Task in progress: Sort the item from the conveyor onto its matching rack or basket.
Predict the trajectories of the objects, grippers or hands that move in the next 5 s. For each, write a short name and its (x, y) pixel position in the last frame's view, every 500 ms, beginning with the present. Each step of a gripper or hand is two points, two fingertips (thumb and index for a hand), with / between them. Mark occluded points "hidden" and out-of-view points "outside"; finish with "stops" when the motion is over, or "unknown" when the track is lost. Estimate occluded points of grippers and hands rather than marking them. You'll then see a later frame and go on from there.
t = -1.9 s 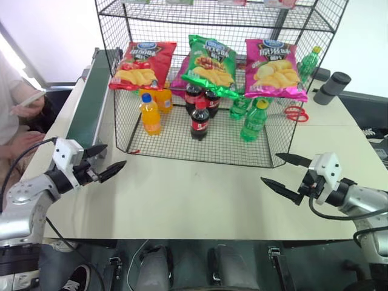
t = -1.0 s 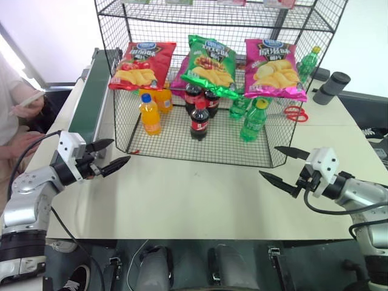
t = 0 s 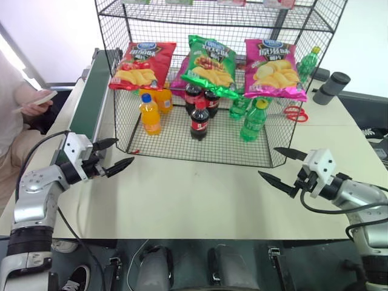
green chip bag: (211, 66) (211, 67) (209, 72) (180, 82) (59, 48) (65, 35) (103, 32) (103, 59) (99, 66) (97, 73) (94, 82)
white smartphone: (37, 102) (47, 99) (52, 99) hidden (44, 102) (45, 100) (44, 99) hidden (46, 98) (36, 102) (33, 99)
left gripper: (119, 139)/(135, 157) (120, 142)/(136, 160) (122, 143)/(138, 161) (125, 141)/(141, 159) (128, 140)/(144, 158) (129, 143)/(144, 161) (121, 144)/(137, 158) (98, 133)/(118, 141) (98, 145)/(117, 153) (41, 171)/(77, 170) (15, 177)/(58, 172)
right gripper: (273, 149)/(258, 171) (271, 146)/(256, 169) (271, 144)/(256, 168) (267, 145)/(252, 169) (257, 140)/(245, 169) (250, 143)/(244, 169) (243, 150)/(232, 175) (236, 147)/(224, 173) (227, 145)/(217, 171) (201, 143)/(195, 170) (187, 144)/(183, 172)
hand on the left: (50, 93)/(23, 106) (60, 96)/(38, 105) (65, 97)/(41, 105) outside (48, 93)/(38, 109) (55, 88)/(37, 109) (56, 88)/(35, 109) outside (55, 90)/(33, 110) (50, 92)/(22, 108) (46, 90)/(19, 105)
hand on the right: outside (192, 45)/(197, 34) (194, 46)/(201, 35) (173, 62)/(185, 60) outside (49, 8)/(52, 3) (93, 33)/(98, 26) (114, 65)/(119, 70) (69, 49)/(82, 55) (16, 133)/(18, 142) (36, 141)/(33, 150)

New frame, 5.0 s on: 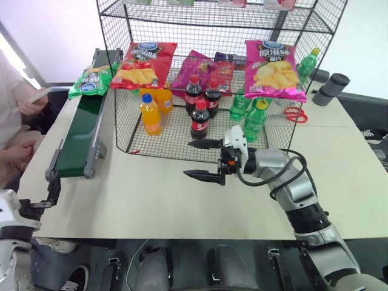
green chip bag: (94, 82) (90, 90) (85, 101) (81, 112) (78, 123) (74, 137) (70, 151) (68, 160) (84, 155) (115, 159) (152, 162)
left gripper: (15, 177)/(58, 172) (10, 176)/(53, 183) (30, 170)/(58, 187) (39, 167)/(61, 187) (40, 165)/(61, 186) (45, 162)/(65, 182) (51, 158)/(66, 179) (60, 169)/(66, 177) (73, 166)/(76, 171) (107, 167)/(110, 172) (135, 165)/(139, 170)
right gripper: (187, 144)/(183, 172) (182, 143)/(177, 171) (183, 144)/(177, 171) (182, 143)/(176, 170) (181, 152)/(177, 181) (181, 152)/(176, 180) (181, 151)/(175, 180) (181, 150)/(176, 179) (183, 151)/(178, 180) (203, 154)/(202, 180) (225, 159)/(236, 175)

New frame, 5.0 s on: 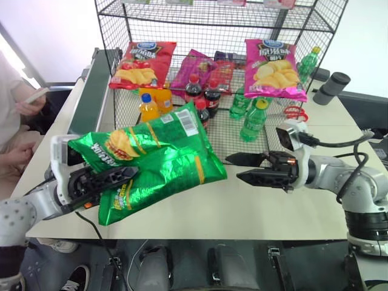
green chip bag: (152, 162) (167, 179) (178, 187) (178, 183) (181, 180) (193, 151) (197, 126) (204, 77) (212, 64) (218, 61) (219, 61)
left gripper: (135, 165)/(139, 170) (152, 180)/(156, 184) (163, 190)/(167, 193) (165, 187)/(168, 190) (160, 178)/(168, 187) (149, 164)/(155, 178) (143, 144)/(154, 159) (144, 134)/(160, 150) (143, 126)/(162, 142) (140, 119)/(164, 134) (145, 114)/(171, 129)
right gripper: (225, 159)/(236, 175) (217, 179)/(228, 196) (209, 191)/(212, 215) (206, 194)/(208, 206) (202, 192)/(203, 198) (208, 166)/(208, 170) (220, 123)/(219, 127) (234, 69)/(234, 75) (239, 59)/(238, 65) (242, 61)/(240, 65) (242, 63)/(239, 68)

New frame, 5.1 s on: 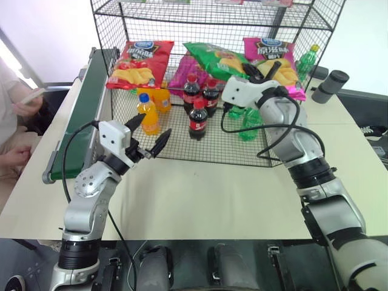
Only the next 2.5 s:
green chip bag: (219, 61) (209, 59) (208, 62) stops
left gripper: (146, 113)/(172, 129) (150, 113)/(175, 129) (153, 114)/(178, 130) (154, 113)/(179, 130) (154, 117)/(179, 135) (154, 128)/(175, 147)
right gripper: (242, 63)/(239, 68) (232, 47)/(213, 74) (224, 54)/(202, 84) (216, 61)/(196, 90) (206, 79)/(192, 109) (217, 109)/(204, 135)

